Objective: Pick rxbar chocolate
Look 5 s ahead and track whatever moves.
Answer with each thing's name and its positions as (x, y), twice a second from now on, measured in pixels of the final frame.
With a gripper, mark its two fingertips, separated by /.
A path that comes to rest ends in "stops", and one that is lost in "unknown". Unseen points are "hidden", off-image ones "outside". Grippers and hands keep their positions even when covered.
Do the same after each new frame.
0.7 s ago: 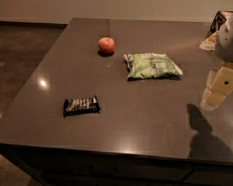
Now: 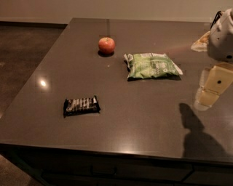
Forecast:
black chocolate RXBAR: (82, 106) (82, 106) (82, 106) (82, 106) (82, 106) (82, 106) (82, 106) (82, 106) (81, 106) (82, 105) (90, 101)
robot gripper: (199, 108)/(192, 48) (177, 113)/(169, 53) (155, 118)/(146, 57) (134, 124)/(124, 63) (115, 131)/(108, 73) (99, 136)/(94, 82) (94, 133)/(89, 86) (92, 129)/(88, 90) (91, 118)/(89, 97) (91, 106)/(90, 100) (94, 92)/(92, 88)

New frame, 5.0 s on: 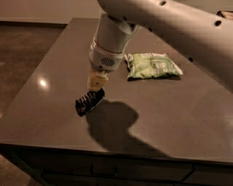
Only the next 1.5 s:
black chocolate RXBAR: (90, 101) (92, 91) (92, 80) (92, 73)
robot gripper: (94, 92)/(92, 88) (96, 81)/(94, 78) (97, 69)/(94, 66) (97, 61)/(94, 58)

